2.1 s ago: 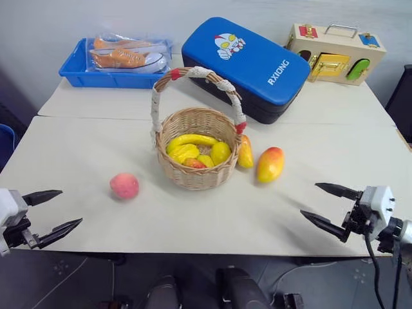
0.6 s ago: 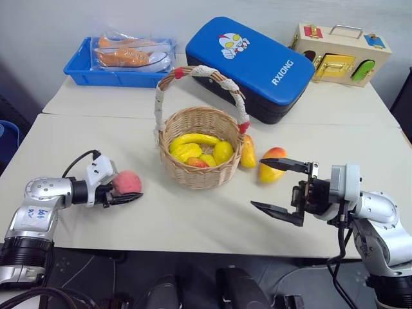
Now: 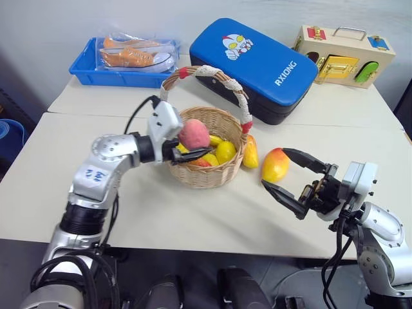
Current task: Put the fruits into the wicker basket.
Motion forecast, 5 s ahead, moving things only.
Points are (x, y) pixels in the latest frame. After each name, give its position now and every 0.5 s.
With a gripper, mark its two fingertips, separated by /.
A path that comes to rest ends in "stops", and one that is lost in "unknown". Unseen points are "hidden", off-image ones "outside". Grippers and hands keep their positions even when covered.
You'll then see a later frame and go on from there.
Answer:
pink peach: (194, 135) (219, 129) (214, 128) (214, 128) (214, 128) (214, 128) (214, 128) (214, 128) (213, 128) (211, 129) (209, 129)
long yellow-orange papaya: (245, 151) (245, 151) (245, 151) (245, 151) (246, 145) (246, 139) (277, 140) (240, 135) (202, 131) (200, 137) (198, 144)
left gripper: (200, 132)/(212, 149) (165, 128)/(179, 157) (115, 159)/(123, 188) (135, 150)/(142, 182) (151, 143)/(158, 178) (166, 137)/(173, 174) (152, 135)/(160, 170) (133, 141)/(143, 171) (136, 144)/(145, 173) (148, 141)/(156, 174) (160, 139)/(167, 174)
right gripper: (282, 149)/(261, 180) (309, 164)/(285, 190) (341, 178)/(315, 196) (270, 126)/(256, 144) (263, 130)/(251, 147) (255, 134)/(246, 150) (288, 139)/(281, 156) (254, 138)/(245, 156) (244, 142)/(231, 159) (288, 159)/(273, 173) (332, 175)/(314, 188)

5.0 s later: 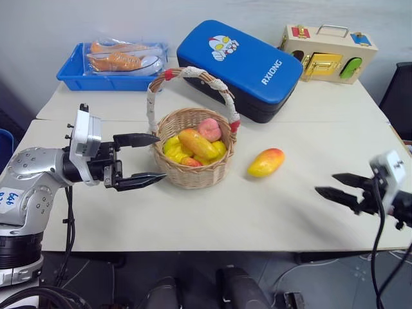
pink peach: (209, 129) (209, 129) (209, 129) hidden (209, 129) (209, 129) (227, 129) (270, 128) (325, 129) (350, 144) (348, 144)
long yellow-orange papaya: (198, 144) (198, 144) (198, 144) (198, 144) (198, 144) (198, 144) (213, 142) (251, 138) (300, 131) (326, 137) (323, 137)
red-yellow mango: (267, 162) (262, 162) (242, 153) (201, 141) (178, 144) (174, 147) (189, 143) (227, 132) (279, 114) (312, 117) (310, 117)
wicker basket: (197, 140) (197, 140) (197, 140) (197, 140) (197, 140) (197, 140) (213, 138) (253, 130) (304, 122) (330, 131) (328, 131)
left gripper: (160, 139)/(167, 174) (158, 143)/(166, 179) (149, 146)/(160, 180) (135, 146)/(148, 177) (130, 145)/(143, 175) (128, 141)/(142, 172) (137, 136)/(150, 167) (153, 134)/(165, 166) (169, 130)/(177, 162) (169, 133)/(176, 164) (141, 161)/(152, 187)
right gripper: (332, 175)/(314, 188) (284, 161)/(271, 167) (243, 150)/(231, 162) (213, 134)/(199, 155) (228, 130)/(216, 154) (250, 123)/(246, 152) (237, 110)/(236, 135) (280, 110)/(278, 123) (333, 109)/(329, 114) (364, 127)/(353, 134) (371, 162)/(348, 187)

